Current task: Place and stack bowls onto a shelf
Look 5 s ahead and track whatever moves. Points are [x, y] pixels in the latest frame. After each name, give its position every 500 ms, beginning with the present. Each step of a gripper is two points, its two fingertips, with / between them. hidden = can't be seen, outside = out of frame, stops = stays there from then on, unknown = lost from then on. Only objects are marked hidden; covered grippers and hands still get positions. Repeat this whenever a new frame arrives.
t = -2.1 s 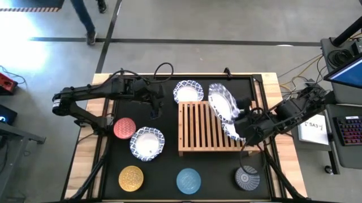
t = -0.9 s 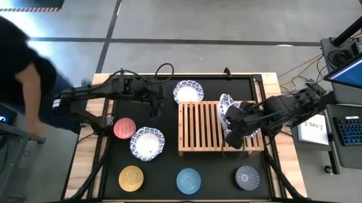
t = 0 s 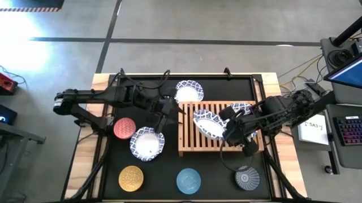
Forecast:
blue-patterned white bowl: [210, 125] [210, 131] [210, 133] [205, 136] [205, 136] [205, 136] [204, 128] [203, 121] [203, 114] [203, 99] [205, 92]
left gripper: [186, 114]/[183, 124] [195, 118]/[189, 127] [195, 128]/[189, 136] [196, 133]/[189, 140] [191, 140]/[189, 142] [191, 140]/[189, 142] [192, 135]/[190, 137] [192, 130]/[191, 132] [193, 124]/[193, 126] [196, 113]/[196, 115] [200, 107]/[200, 110]
right gripper: [222, 133]/[224, 130] [223, 138]/[226, 135] [223, 139]/[226, 136] [222, 141]/[223, 138] [221, 139]/[223, 136] [223, 138]/[225, 129] [224, 129]/[227, 120] [225, 121]/[229, 112] [227, 113]/[231, 104] [229, 106]/[232, 95] [227, 101]/[229, 91]

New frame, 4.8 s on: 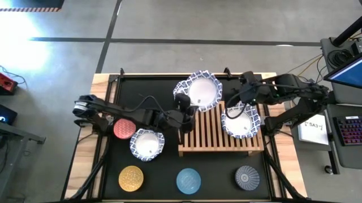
blue-patterned white bowl: [203, 91] [208, 93] [211, 97] [210, 97] [215, 96] [225, 99] [233, 112] [240, 114] [240, 118] stops
left gripper: [198, 107]/[199, 109] [203, 108]/[203, 111] [206, 112]/[206, 115] [207, 112]/[206, 118] [208, 113]/[207, 122] [202, 108]/[202, 118] [196, 104]/[198, 113] stops
right gripper: [230, 102]/[232, 90] [224, 100]/[226, 92] [223, 101]/[226, 92] [222, 100]/[225, 95] [227, 98]/[230, 95] [238, 99]/[240, 95] [243, 106]/[246, 102] [252, 107]/[255, 103] [251, 110]/[253, 106] [251, 111]/[254, 106] [252, 109]/[256, 105]

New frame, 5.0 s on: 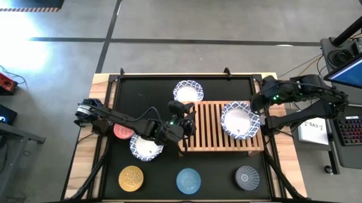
blue-patterned white bowl: [188, 93] [188, 93] [188, 93] [188, 93] [188, 93] [188, 93] [188, 94] [188, 94] [188, 94] [188, 95] [193, 85]
left gripper: [194, 103]/[196, 112] [189, 92]/[192, 101] [179, 98]/[178, 105] [181, 89]/[174, 97] [183, 92]/[175, 99] [182, 91]/[175, 97] [182, 92]/[176, 97] [183, 92]/[176, 98] [183, 93]/[177, 98] [183, 93]/[177, 99] [187, 83]/[182, 88]
right gripper: [252, 109]/[256, 105] [245, 105]/[252, 104] [242, 101]/[249, 101] [239, 101]/[245, 101] [238, 101]/[245, 101] [237, 100]/[244, 100] [236, 100]/[243, 100] [234, 100]/[241, 100] stops

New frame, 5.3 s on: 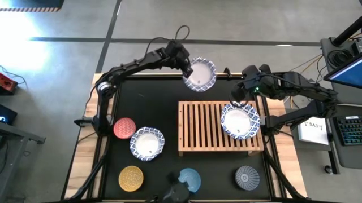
blue-patterned white bowl: [200, 74] [207, 76] [214, 78] [220, 80] [221, 81] [221, 81] [223, 84] [227, 100] [232, 110] [236, 113] [241, 116]
left gripper: [191, 72]/[187, 78] [198, 71]/[194, 76] [205, 69]/[201, 74] [211, 68]/[206, 73] [209, 69]/[204, 75] [208, 70]/[202, 76] [205, 72]/[199, 78] [198, 74]/[192, 80] [194, 75]/[187, 80] stops
right gripper: [232, 98]/[238, 99] [230, 95]/[236, 94] [229, 92]/[234, 89] [228, 90]/[232, 85] [228, 90]/[232, 85] [229, 89]/[232, 86] [230, 90]/[233, 87] [235, 95]/[238, 93] [240, 100]/[243, 97] [245, 102]/[248, 100] [250, 105]/[253, 102]

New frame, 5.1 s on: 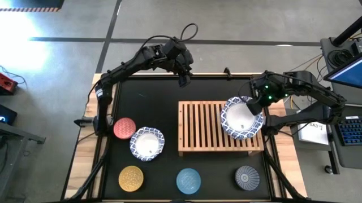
left gripper: [194, 74]/[188, 80] [195, 74]/[189, 80] [195, 74]/[189, 80] [195, 74]/[189, 80] [196, 74]/[190, 80] [196, 74]/[190, 80] [185, 82]/[177, 88] [171, 95]/[163, 100] [158, 106]/[150, 108] [148, 121]/[140, 122] [148, 129]/[140, 129]
right gripper: [251, 105]/[254, 103] [252, 106]/[255, 104] [252, 107]/[256, 104] [252, 105]/[257, 103] [253, 103]/[254, 98] [245, 104]/[245, 99] [237, 99]/[238, 93] [235, 96]/[237, 89] [234, 96]/[236, 87] stops

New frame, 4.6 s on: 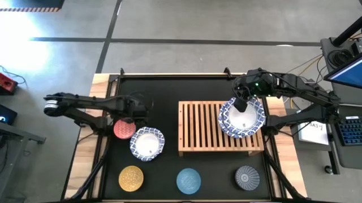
blue-patterned white bowl: [147, 144] [147, 144] [147, 144] [147, 144] [150, 146] [152, 148] [160, 120] [172, 82] [190, 74] [199, 73] [205, 71]
left gripper: [147, 124]/[139, 125] [148, 130]/[141, 130] [150, 136]/[143, 135] [151, 140]/[144, 140] [151, 143]/[146, 145] [152, 145]/[147, 146] [160, 123]/[156, 124] [170, 91]/[167, 94] [181, 83]/[180, 87] [188, 75]/[186, 81] [193, 67]/[191, 74]
right gripper: [232, 97]/[234, 87] [232, 97]/[233, 87] [232, 96]/[233, 87] [232, 96]/[233, 87] [231, 96]/[232, 87] [231, 96]/[232, 87] [228, 95]/[229, 86] [222, 88]/[223, 80] [218, 85]/[214, 77] [216, 78]/[215, 69] [214, 69]/[219, 60]

